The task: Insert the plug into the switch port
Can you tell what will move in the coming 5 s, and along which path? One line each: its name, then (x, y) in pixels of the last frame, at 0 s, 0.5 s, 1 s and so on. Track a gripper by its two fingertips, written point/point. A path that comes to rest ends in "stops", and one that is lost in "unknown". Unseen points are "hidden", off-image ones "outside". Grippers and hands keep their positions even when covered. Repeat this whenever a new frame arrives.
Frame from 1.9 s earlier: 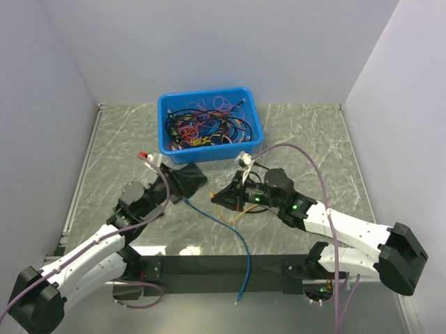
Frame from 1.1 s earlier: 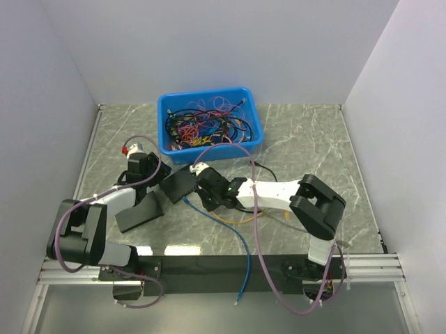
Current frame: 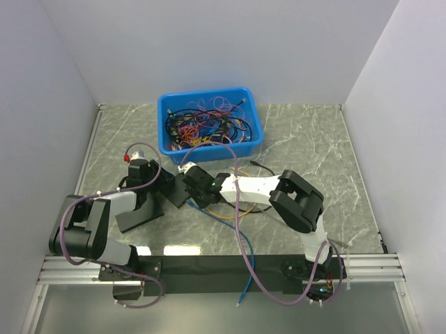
black network switch: (181, 187) (180, 187) (181, 187) (183, 188) (187, 191) (191, 193) (194, 195) (194, 195) (194, 194) (192, 192) (189, 193)
blue ethernet cable: (245, 239) (245, 239) (245, 239) (247, 241) (250, 245) (256, 245) (263, 244) (265, 242) (267, 239) (269, 236) (268, 235)
yellow ethernet cable: (245, 214) (243, 212) (242, 212) (243, 213) (246, 214) (250, 215) (253, 215) (255, 213) (256, 210) (254, 205) (251, 205)
robot's left gripper: (165, 181)/(172, 175) (167, 173)/(175, 167) (175, 174)/(182, 169) (181, 174)/(188, 170) (186, 176)/(193, 174) (189, 179)/(196, 176) (191, 181)/(197, 179) (191, 181)/(198, 180) (190, 180)/(195, 179) (188, 180)/(193, 178) (184, 180)/(190, 178)
robot's right gripper: (200, 204)/(201, 202) (197, 203)/(199, 202) (197, 202)/(198, 201) (199, 203)/(201, 201) (205, 206)/(206, 205) (209, 207)/(211, 205) (213, 206)/(214, 205) (214, 206)/(215, 205) (212, 203)/(213, 202) (211, 202)/(212, 200) (207, 202)/(209, 201)

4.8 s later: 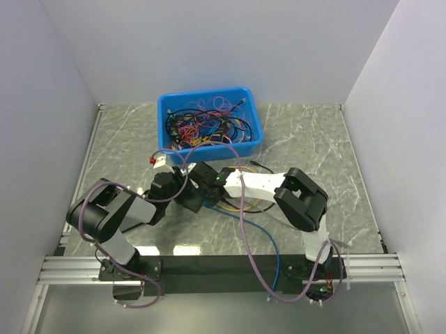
black network switch: (192, 192) (183, 196) (178, 195) (173, 187) (172, 186) (174, 184) stops
blue ethernet cable: (270, 236) (266, 235) (252, 244) (224, 248) (220, 250) (220, 250) (220, 250) (220, 250) (222, 251) (229, 252) (229, 252)
yellow ethernet cable: (254, 205) (247, 207) (239, 211) (232, 205) (229, 208) (230, 207) (231, 206) stops
robot's left gripper: (187, 178)/(192, 177) (177, 183)/(185, 180) (175, 180)/(182, 177) (179, 171)/(185, 169) (179, 174)/(186, 171) (167, 174)/(176, 168) (150, 177)/(160, 170) (152, 178)/(160, 171) (155, 177)/(162, 170) stops
robot's right gripper: (210, 202)/(211, 200) (202, 204)/(203, 203) (195, 206)/(196, 205) (180, 195)/(181, 194) (179, 194)/(185, 189) (184, 181)/(193, 174) (221, 172)/(232, 168) (251, 176)/(262, 176) (243, 184)/(251, 184) (234, 196)/(242, 196) (228, 193)/(236, 192)

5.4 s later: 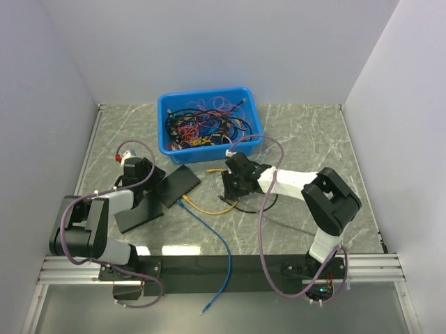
grey ethernet cable: (279, 222) (274, 226) (268, 228) (263, 228) (263, 228) (263, 228) (263, 227) (262, 226) (262, 223) (261, 219) (261, 219)
robot's left gripper: (157, 179)/(164, 172) (158, 179)/(165, 172) (163, 167)/(171, 162) (184, 172)/(191, 170) (199, 179)/(207, 178) (204, 180)/(209, 179) (205, 179)/(209, 179) (206, 178)/(208, 178) (204, 171)/(206, 171) stops
robot's right gripper: (225, 197)/(233, 195) (230, 196)/(230, 196) (215, 193)/(215, 193) (210, 192)/(210, 192) (209, 193)/(209, 193) (209, 193)/(209, 193) (210, 190)/(210, 190) (206, 190)/(210, 187) (209, 179)/(215, 175) (209, 183)/(211, 180) (207, 184)/(208, 182)

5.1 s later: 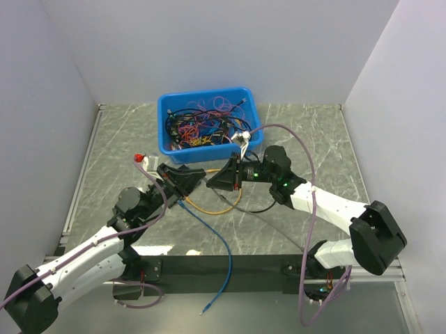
grey ethernet cable: (261, 219) (260, 222) (261, 223) (261, 222) (259, 222) (257, 222) (253, 222) stops
robot's left gripper: (203, 170)/(204, 171) (203, 171)/(204, 172) (196, 171)/(203, 175) (174, 168)/(186, 166) (160, 172)/(171, 166) (162, 175)/(172, 168) (167, 172)/(176, 166) (170, 173)/(178, 167) (172, 172)/(180, 167) (174, 171)/(181, 166) (175, 170)/(182, 166)
robot's right gripper: (207, 184)/(207, 182) (206, 185)/(206, 185) (210, 185)/(211, 184) (209, 190)/(210, 189) (206, 194)/(207, 193) (205, 196)/(206, 195) (202, 197)/(203, 196) stops

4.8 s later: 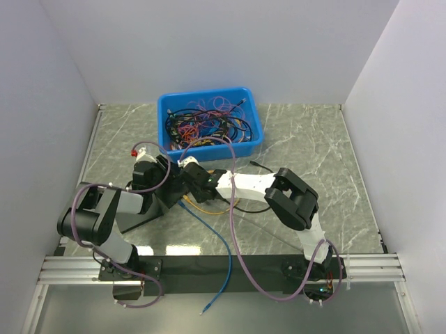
blue ethernet cable: (229, 252) (229, 252) (229, 249) (229, 248) (229, 247) (229, 246) (229, 244) (230, 243) (231, 243) stops
robot's left gripper: (175, 170)/(182, 166) (176, 169)/(182, 165) (178, 167)/(184, 163) (180, 166)/(186, 163) (181, 166)/(186, 163) (178, 166)/(183, 162) (165, 172)/(172, 167) (159, 172)/(166, 166) (167, 168)/(172, 165) (173, 166)/(177, 164) (181, 167)/(185, 165)

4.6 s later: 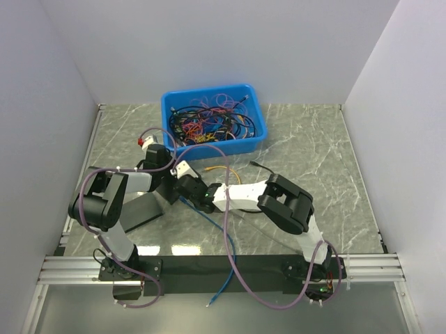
black network switch: (176, 183) (178, 184) (179, 184) (181, 188) (184, 192) (186, 193) (186, 194) (186, 192) (186, 190) (190, 189) (192, 189)
blue ethernet cable: (232, 244) (233, 246) (234, 247) (236, 252) (239, 256) (242, 259) (244, 258) (248, 248) (253, 238) (265, 224) (270, 218)
yellow ethernet cable: (233, 202) (235, 204) (236, 205) (238, 208) (241, 211) (243, 212) (244, 211) (246, 206) (248, 200) (251, 188) (253, 183)
grey ethernet cable: (249, 221) (251, 222) (253, 222) (255, 224) (258, 226) (260, 226) (261, 226) (263, 220) (265, 214) (272, 204) (276, 199)
short black cable: (272, 204) (274, 204) (275, 205) (277, 206) (280, 207) (281, 207) (282, 207) (284, 202) (287, 197) (290, 192) (291, 189)
robot's left gripper: (174, 166)/(178, 163) (182, 167)/(185, 165) (184, 165)/(187, 164) (184, 166)/(188, 164) (189, 173)/(194, 170) (187, 176)/(193, 173) (184, 178)/(190, 175) (182, 177)/(188, 175) (180, 176)/(185, 173) (181, 177)/(187, 174) (180, 181)/(188, 176)
robot's right gripper: (199, 190)/(200, 189) (203, 193)/(204, 192) (203, 192)/(203, 191) (203, 193)/(205, 192) (202, 194)/(209, 189) (201, 193)/(209, 190) (206, 194)/(212, 193) (202, 190)/(207, 190) (201, 181)/(206, 181) (210, 166)/(216, 165) (263, 142)/(284, 147)

